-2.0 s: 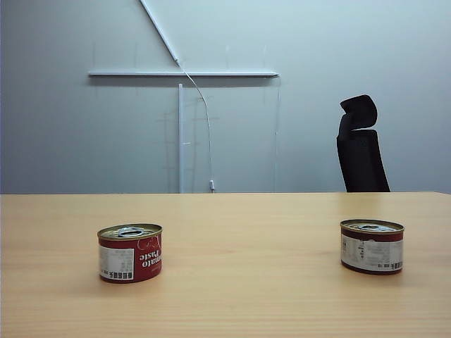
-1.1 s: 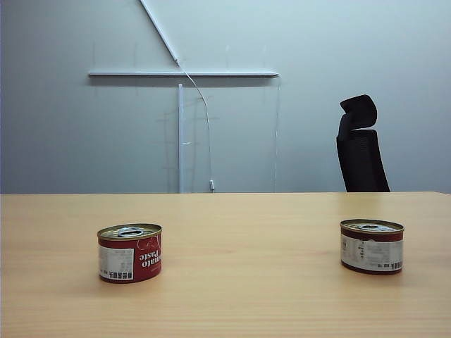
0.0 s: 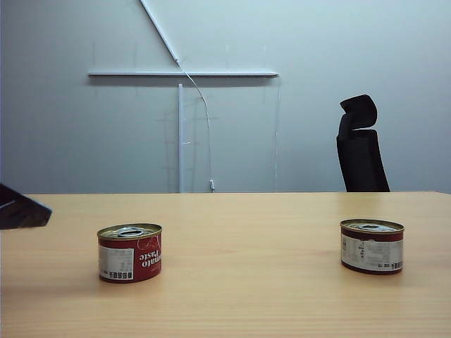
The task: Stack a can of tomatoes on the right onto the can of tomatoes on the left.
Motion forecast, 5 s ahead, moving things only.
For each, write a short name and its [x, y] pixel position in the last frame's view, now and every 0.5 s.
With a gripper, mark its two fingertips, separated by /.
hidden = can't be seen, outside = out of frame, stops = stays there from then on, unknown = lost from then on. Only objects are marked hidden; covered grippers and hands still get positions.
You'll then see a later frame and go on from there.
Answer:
tomato paste can with white label: [372, 246] [372, 246] [372, 246] [372, 246] [372, 246] [372, 246] [372, 246] [362, 232] [287, 186] [172, 173] [124, 201]
robot's right gripper: outside outside [373, 196]/[427, 204] [363, 225]/[415, 226] [350, 229]/[401, 229] [348, 244]/[399, 243] [346, 239]/[395, 237] [353, 236]/[386, 236] [267, 134]/[296, 147] [144, 157]/[181, 169] [89, 196]/[136, 197]

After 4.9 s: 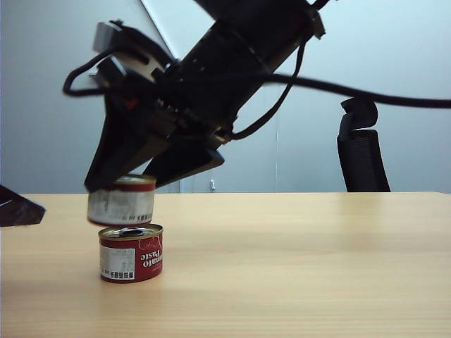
tomato paste can with white label: [122, 200] [133, 206] [134, 208] [131, 212] stops
robot's left gripper: [44, 217]/[44, 217] [44, 218]/[44, 218] [44, 218]/[44, 218] [44, 218]/[44, 218] [44, 218]/[44, 218] [44, 218]/[44, 218] [12, 195]/[12, 195] outside outside stops
robot's right gripper: [91, 187]/[137, 191] [103, 199]/[148, 196] [105, 201]/[149, 197] [100, 205]/[146, 201] [92, 207]/[154, 202] [90, 180]/[161, 181] outside/[187, 36] outside outside outside [431, 20]/[433, 21]

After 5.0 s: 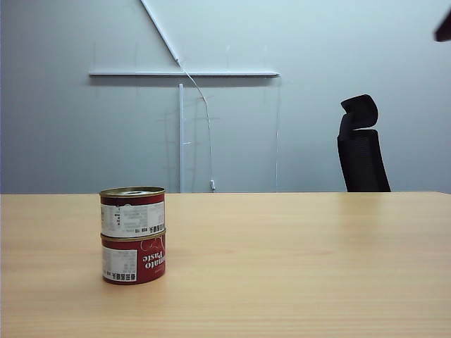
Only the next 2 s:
robot's right gripper: [440, 28]/[442, 29] outside outside stops

